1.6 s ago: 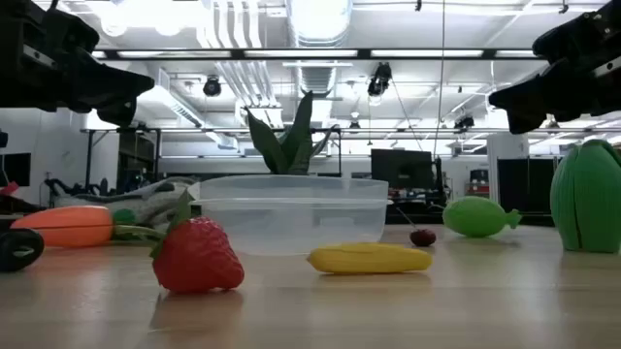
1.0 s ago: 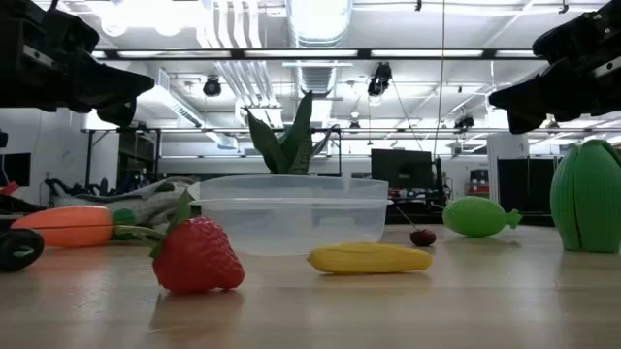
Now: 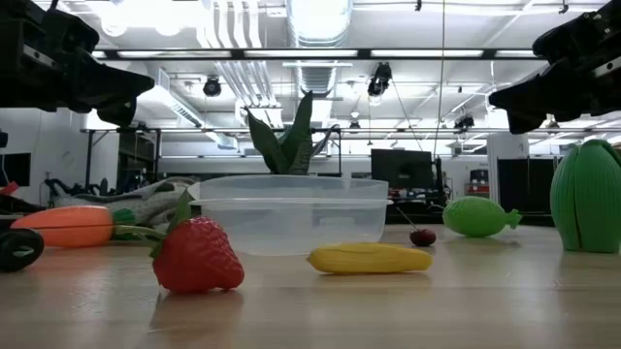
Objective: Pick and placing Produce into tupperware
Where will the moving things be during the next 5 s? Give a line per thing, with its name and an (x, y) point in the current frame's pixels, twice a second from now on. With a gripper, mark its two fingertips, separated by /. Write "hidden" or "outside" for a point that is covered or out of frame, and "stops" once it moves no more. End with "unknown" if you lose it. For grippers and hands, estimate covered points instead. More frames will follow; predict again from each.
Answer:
robot's left gripper: (148, 91)/(148, 91) (148, 91)/(148, 91) (149, 91)/(149, 91) (148, 91)/(148, 91) (149, 90)/(149, 90) (157, 67)/(157, 67) (178, 76)/(177, 73) (204, 23)/(197, 4) (206, 138)/(204, 141) (194, 165)/(189, 171) (189, 182)/(183, 190)
robot's right gripper: (489, 101)/(489, 101) (489, 101)/(489, 101) (489, 101)/(489, 101) (489, 101)/(489, 101) (488, 96)/(488, 96) (487, 97)/(487, 97) (473, 92)/(473, 92) (472, 88)/(472, 88) (474, 105)/(474, 105) stops

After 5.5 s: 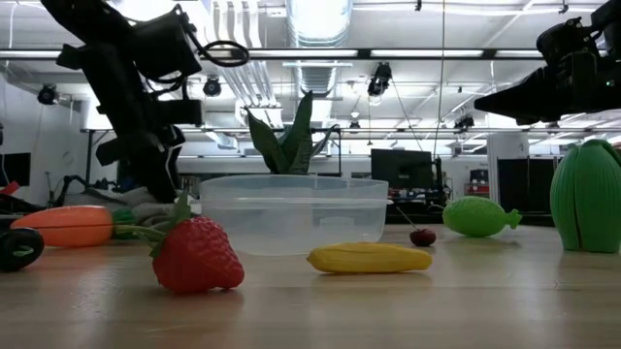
grey cloth: (133, 208) (138, 192) (165, 142) (213, 104) (220, 82) (215, 61) (181, 79) (192, 141) (164, 177) (156, 196) (155, 203)
yellow lemon: hidden hidden hidden (156, 219) (154, 219) (145, 219) (134, 220) (126, 220) (121, 220) stops
robot's left gripper: (183, 195)/(180, 199) (198, 160)/(198, 160) (205, 64)/(205, 64) outside outside outside outside (196, 52)/(196, 52) (184, 116)/(184, 116) (178, 167)/(178, 167) (179, 186)/(179, 186)

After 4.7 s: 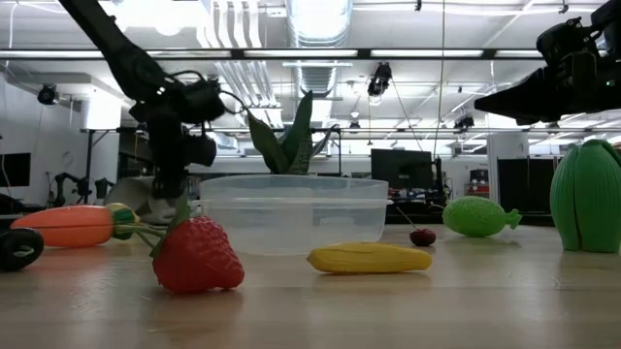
yellow lemon: (118, 220) (122, 220) (126, 220) (133, 220) (146, 219) (164, 219) (183, 219) (203, 219) (221, 219) (237, 218) (250, 218)
robot's left gripper: (179, 182)/(179, 182) (183, 179)/(182, 182) (192, 131)/(196, 145) (210, 55)/(215, 55) (188, 87)/(185, 80) (188, 143)/(201, 131) (190, 161)/(208, 155) (209, 171)/(220, 167) (230, 166)/(213, 170) (233, 172)/(220, 176) (257, 162)/(249, 166)

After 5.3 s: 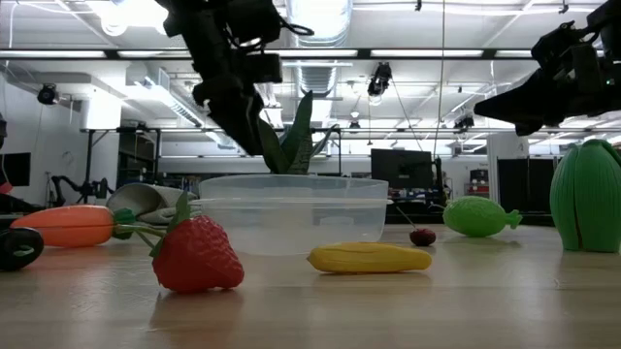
yellow lemon: (258, 218) (269, 218) (278, 218) (284, 217) (286, 217) (287, 217) (289, 217) (294, 217) (301, 217) (314, 216) (330, 216)
robot's left gripper: (262, 149)/(256, 152) (258, 159)/(251, 163) (258, 192)/(250, 199) (267, 201)/(260, 211) (268, 204)/(256, 214) (271, 207)/(259, 217) (273, 202)/(258, 214) (295, 194)/(274, 209) (311, 188)/(288, 204) (325, 184)/(302, 202) (329, 149)/(318, 167)
robot's right gripper: (475, 110)/(474, 111) (477, 115)/(470, 123) (476, 116)/(470, 125) (477, 117)/(470, 126) (477, 119)/(470, 128) (478, 122)/(471, 131) stops

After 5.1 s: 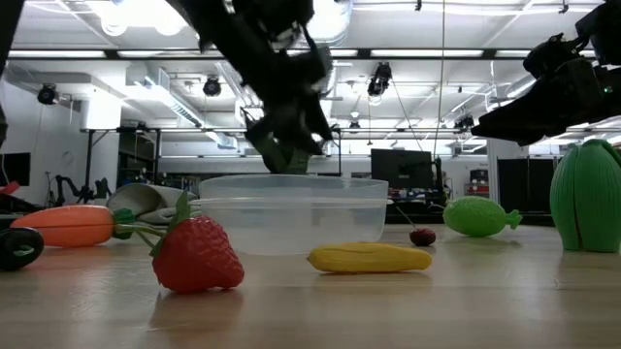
yellow lemon: (333, 216) (349, 216) (365, 215) (376, 215) (379, 215) (379, 215) (374, 215) stops
orange toy carrot: (73, 226) (73, 226) (73, 226) (73, 226) (73, 226) (73, 226) (74, 226) (81, 227) (83, 226) (82, 225) (136, 199)
robot's left gripper: (328, 134)/(320, 149) (245, 98)/(242, 94) (270, 89)/(267, 82) (174, 134)/(176, 111) (96, 158)/(107, 155) (81, 191)/(87, 198) (65, 218)/(66, 234) (68, 238)/(67, 254) (74, 239)/(70, 249) (72, 236)/(67, 245) (89, 214)/(85, 222)

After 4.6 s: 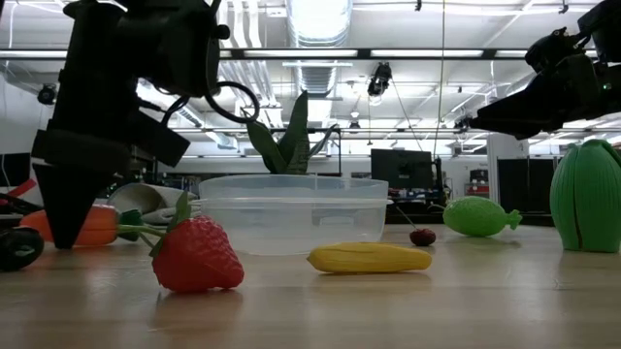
orange toy carrot: (82, 225) (149, 193) (217, 160) (284, 128) (290, 156) (303, 178) (318, 198) (333, 218) (336, 222) stops
robot's left gripper: (72, 235)/(68, 244) (101, 199)/(98, 207) (227, 130)/(231, 128) (278, 142)/(283, 139) (286, 169)/(291, 166) (290, 180)/(294, 177) (314, 121)/(317, 108) outside outside (161, 26)/(161, 26) (148, 60)/(148, 60)

